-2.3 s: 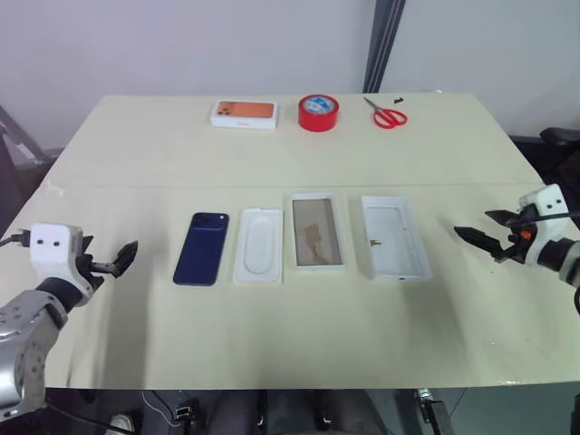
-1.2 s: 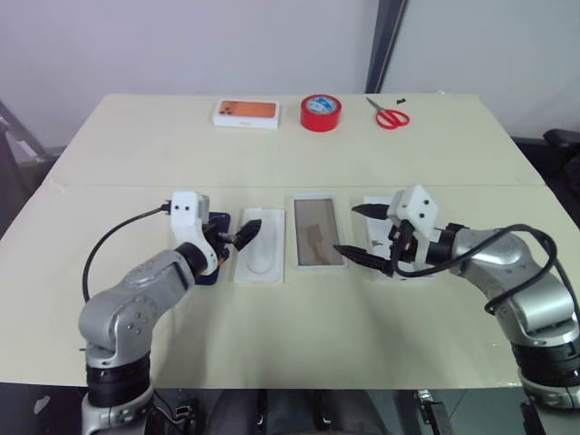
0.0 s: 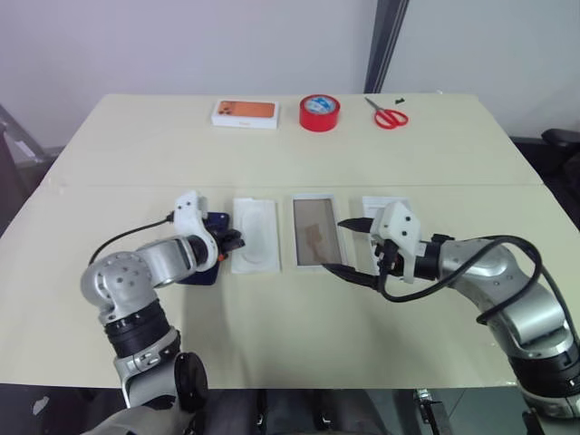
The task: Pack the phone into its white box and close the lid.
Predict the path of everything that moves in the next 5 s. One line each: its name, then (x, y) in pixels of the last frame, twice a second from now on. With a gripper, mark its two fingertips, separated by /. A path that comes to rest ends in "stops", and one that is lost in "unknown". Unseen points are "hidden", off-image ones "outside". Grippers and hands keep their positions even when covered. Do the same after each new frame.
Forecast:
white insert tray: (256, 236) (277, 215) (308, 224) (314, 228) (316, 228) (316, 228) (318, 228) (320, 229) (322, 229) (322, 229) (297, 245)
white box base: (317, 231) (317, 231) (317, 231) (317, 231) (317, 231) (317, 231) (318, 231) (320, 231) (322, 231) (322, 231) (297, 247)
left gripper: (242, 237)/(244, 243) (261, 216)/(261, 221) (301, 215)/(287, 216) (279, 215)/(250, 210) (248, 231)/(217, 217) (255, 254)/(226, 232) (259, 260)/(231, 236) (256, 267)/(230, 241) (251, 275)/(226, 248) (256, 287)/(232, 256) (235, 281)/(208, 254)
right gripper: (322, 265)/(337, 224) (329, 259)/(344, 219) (333, 255)/(350, 217) (324, 236)/(333, 216) (312, 219)/(313, 215) (306, 223)/(307, 220) (301, 230)/(303, 226) (304, 241)/(307, 235) (308, 262)/(313, 244) (319, 267)/(321, 265) (295, 287)/(296, 285)

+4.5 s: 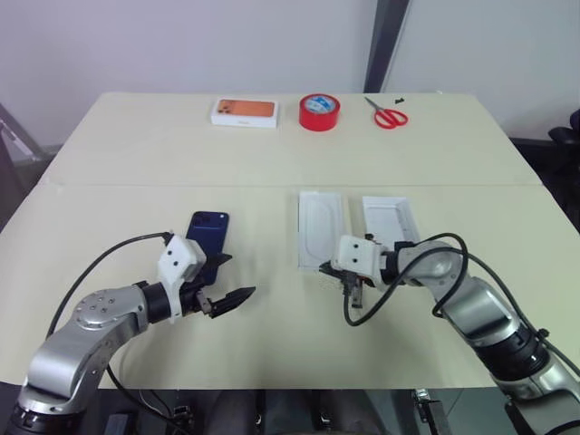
dark blue phone: (202, 248) (202, 248) (202, 248) (202, 248) (208, 248) (212, 247) (211, 246) (213, 249) (247, 243) (281, 238) (293, 247)
white insert tray: (322, 229) (297, 245) (293, 247) stops
white box base: (322, 231) (297, 247) (293, 249) stops
left gripper: (256, 287)/(232, 256) (235, 281)/(208, 254) (203, 256)/(172, 243) (178, 237)/(145, 238) (201, 239)/(176, 244) (221, 240)/(204, 249) (220, 239)/(210, 247) (218, 249)/(213, 255) (249, 244)/(244, 250) (279, 239)/(275, 245) (312, 238)/(295, 248)
right gripper: (319, 267)/(321, 265) (295, 287)/(296, 285) (264, 260)/(265, 257) (235, 239)/(236, 236) (233, 247)/(234, 244) (232, 254)/(232, 250) (232, 255)/(232, 251) (232, 249)/(232, 246) (269, 233)/(270, 230) (307, 216)/(308, 213) (314, 213)/(315, 210)

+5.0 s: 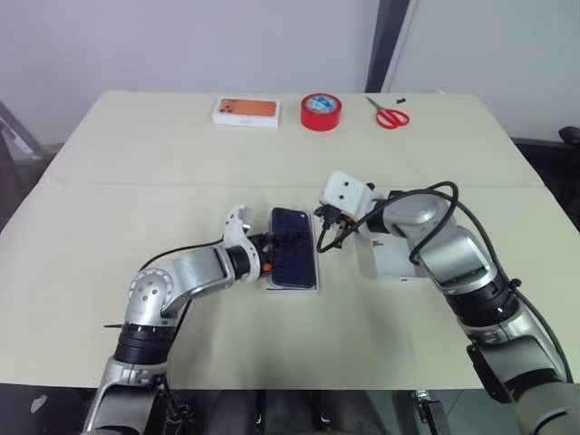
dark blue phone: (293, 247) (294, 246) (292, 250) (292, 250) (292, 250) (313, 255) (342, 263) (362, 268) (366, 269) stops
white box base: (292, 251) (292, 251) (292, 251) (292, 251) (292, 251) (313, 256) (342, 264) (362, 269) (366, 270) stops
white box lid with blue phone picture: (395, 237) (395, 237) (395, 237) (395, 237) (395, 237) (400, 238) (407, 239) (414, 239) stops
left gripper: (312, 238)/(295, 248) (300, 234)/(282, 245) (275, 247)/(269, 252) (271, 248)/(268, 252) (268, 250)/(267, 253) (287, 255)/(285, 258) (314, 263)/(313, 265) (334, 266)/(333, 268) (340, 265)/(338, 268) (329, 254)/(327, 257) (315, 252)/(314, 255)
right gripper: (314, 213)/(315, 210) (315, 213)/(316, 210) (314, 215)/(315, 212) (316, 234)/(317, 231) (318, 253)/(318, 249) (334, 261)/(334, 258) (362, 269)/(362, 265) (382, 276)/(382, 273) (388, 280)/(388, 277) (398, 268)/(408, 254) (403, 259)/(415, 247)

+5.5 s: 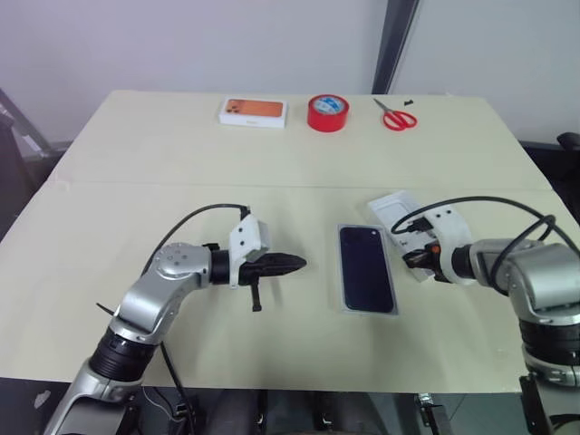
white box lid with blue phone picture: (413, 234) (352, 211) (316, 229) (335, 254) (345, 258) (346, 259) (360, 261) (373, 264) stops
left gripper: (306, 262)/(305, 265) (276, 222)/(275, 225) (283, 220)/(283, 223) (335, 238)/(334, 241) (327, 225)/(326, 227) (313, 238)/(312, 241) (328, 259)/(328, 262) (341, 267)/(340, 270) stops
right gripper: (402, 257)/(408, 260) (350, 225)/(355, 229) (316, 232)/(321, 238) (357, 230)/(374, 228) (390, 234)/(402, 229) (383, 255)/(385, 251) (386, 262)/(387, 259) (399, 266)/(400, 263) (402, 270)/(403, 267) stops

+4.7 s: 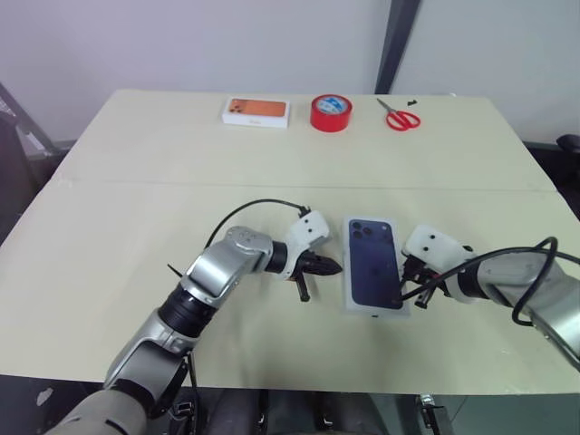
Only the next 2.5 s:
left gripper: (343, 268)/(342, 271) (341, 269)/(340, 272) (342, 267)/(341, 270) (339, 253)/(338, 256) (346, 236)/(345, 239) (300, 209)/(299, 212)
right gripper: (401, 273)/(402, 269) (399, 272)/(400, 269) (404, 270)/(405, 266) (408, 274)/(410, 271) (389, 295)/(390, 293) (411, 244)/(411, 241)

